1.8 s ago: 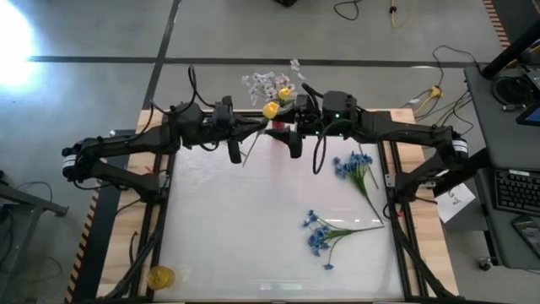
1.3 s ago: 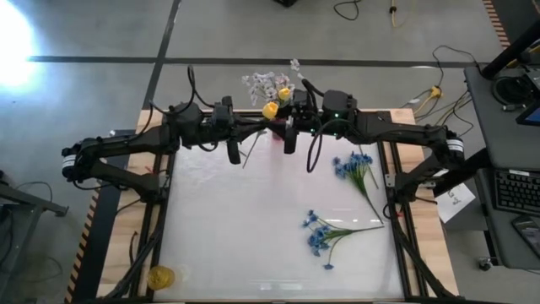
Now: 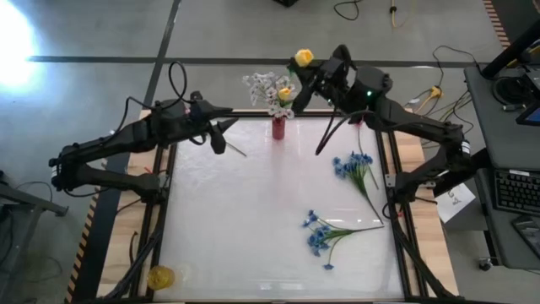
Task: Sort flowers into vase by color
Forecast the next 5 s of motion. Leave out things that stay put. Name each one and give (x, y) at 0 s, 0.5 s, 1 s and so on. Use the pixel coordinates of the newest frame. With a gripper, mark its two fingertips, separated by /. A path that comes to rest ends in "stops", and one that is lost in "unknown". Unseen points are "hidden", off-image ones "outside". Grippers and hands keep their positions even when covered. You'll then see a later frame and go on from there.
yellow rose: (298, 76) (299, 65) (287, 70) (278, 76) (281, 68) (278, 74) (278, 76) (278, 78) (278, 79) (275, 83) (272, 87)
robot's right gripper: (291, 59)/(291, 59) (301, 46)/(301, 46) (286, 57)/(286, 56) (273, 65)/(274, 64) (276, 54)/(276, 54) (274, 63)/(275, 63) (270, 72)/(270, 72) (268, 75)/(268, 75) (272, 68)/(272, 68) (272, 71)/(272, 71) (263, 78)/(263, 78)

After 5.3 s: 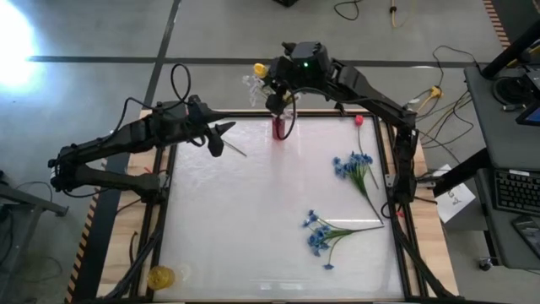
yellow rose: (270, 89) (271, 93) (270, 98) (270, 99) (272, 95) (273, 92) (282, 86) (294, 84) (300, 88) (308, 89) (327, 78)
red vase with white and yellow flowers: (276, 110) (276, 110) (277, 109) (280, 107) (282, 105) (284, 103) stops
robot's left gripper: (230, 115)/(234, 122) (230, 115)/(234, 122) (228, 114)/(232, 122) (223, 113)/(227, 121) (223, 113)/(228, 121) (223, 113)/(228, 121) (223, 112)/(227, 120) (222, 112)/(227, 120) (224, 113)/(229, 120) (241, 127)/(245, 133) (246, 135)/(250, 141)
robot's right gripper: (260, 78)/(260, 77) (262, 82)/(262, 82) (257, 91)/(257, 90) (258, 91)/(258, 91) (263, 88)/(263, 88) (265, 86)/(265, 86) (271, 70)/(272, 70) (295, 73)/(296, 73) (310, 81)/(310, 81) (316, 75)/(317, 75) (332, 66)/(332, 66)

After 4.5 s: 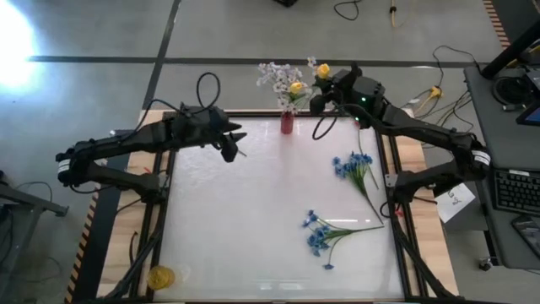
yellow rose: (308, 89) (327, 78) (318, 76) (318, 78) (318, 79) (318, 81) (313, 83) (310, 84) (308, 85) (303, 86) (300, 88)
robot's left gripper: (241, 127)/(245, 133) (246, 135)/(250, 141) (257, 138)/(261, 143) (272, 127)/(276, 132) (278, 121)/(281, 126) (277, 117)/(281, 123) (278, 119)/(281, 125) (272, 115)/(275, 121) (276, 114)/(278, 121) (278, 111)/(281, 122) (279, 114)/(282, 124)
robot's right gripper: (316, 75)/(317, 75) (332, 66)/(332, 66) (323, 63)/(323, 63) (319, 68)/(319, 67) (323, 68)/(323, 67) (323, 70)/(323, 70) (315, 73)/(315, 73) (315, 72)/(315, 72) (319, 70)/(319, 69) (312, 69)/(312, 69) (301, 75)/(301, 74)

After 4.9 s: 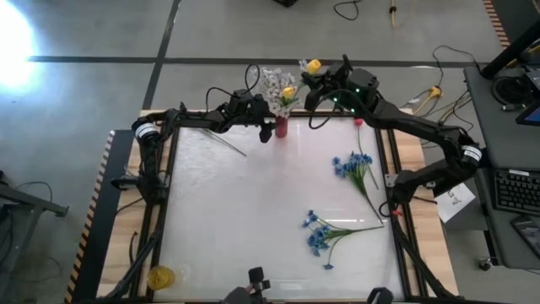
yellow rose: (299, 88) (305, 89) (308, 89) (303, 91) (295, 98) (290, 103) (287, 106) (289, 105) (287, 107) (283, 109) (278, 112)
red vase with white and yellow flowers: (280, 106) (281, 108) (281, 110) (281, 111) (280, 112) (280, 112) (277, 112) (274, 115) (272, 117) (269, 117) (265, 113)
robot's right gripper: (303, 73)/(303, 73) (309, 75)/(309, 75) (315, 74)/(315, 74) (304, 78)/(304, 78) (300, 81)/(300, 81) (292, 89)/(292, 89) (287, 97)/(287, 96) (292, 93)/(292, 93) (288, 95)/(288, 95) (283, 99)/(284, 99) (279, 103)/(279, 102)

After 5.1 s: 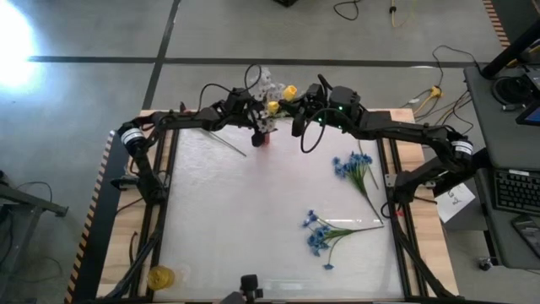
yellow rose: (278, 111) (277, 111) (276, 111) (277, 110) (276, 110) (274, 110) (273, 110) (270, 114) (267, 119) (267, 125) (267, 127)
robot's left gripper: (274, 118)/(276, 129) (266, 115)/(268, 126) (259, 117)/(262, 131) (253, 122)/(256, 136) (263, 127)/(266, 140) (264, 128)/(267, 141) (266, 130)/(267, 139) (266, 131)/(267, 141) (266, 131)/(267, 140) (267, 131)/(268, 140) (264, 124)/(267, 139)
robot's right gripper: (279, 102)/(279, 102) (279, 101)/(279, 101) (279, 101)/(279, 101) (279, 99)/(279, 98) (276, 101)/(276, 101) (274, 98)/(274, 97) (273, 100)/(274, 100) (269, 102)/(269, 102) (263, 108)/(263, 108) (264, 118)/(264, 118) (263, 121)/(268, 115)

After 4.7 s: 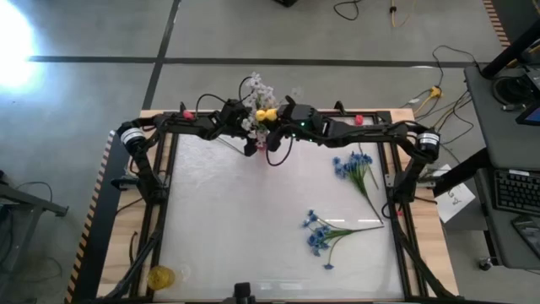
red rose: (213, 133) (213, 133) (213, 133) (213, 133) (213, 132) (215, 127) (209, 141) (184, 192) (159, 243) (133, 273) (133, 277)
robot's left gripper: (266, 130)/(268, 140) (261, 125)/(264, 141) (238, 128)/(244, 143) (197, 129)/(211, 127) (201, 126)/(211, 122) (208, 122)/(209, 122) (228, 119)/(228, 119) (222, 171)/(222, 171) (173, 251)/(173, 251) (133, 282)/(133, 282) (132, 285)/(132, 285)
robot's right gripper: (263, 122)/(264, 121) (266, 121)/(272, 112) (284, 130)/(293, 116) (310, 124)/(320, 110) (313, 135)/(322, 122) (319, 145)/(325, 132) (325, 145)/(329, 131) (319, 143)/(324, 129) (292, 157)/(297, 144) (287, 161)/(294, 150) (281, 157)/(290, 146)

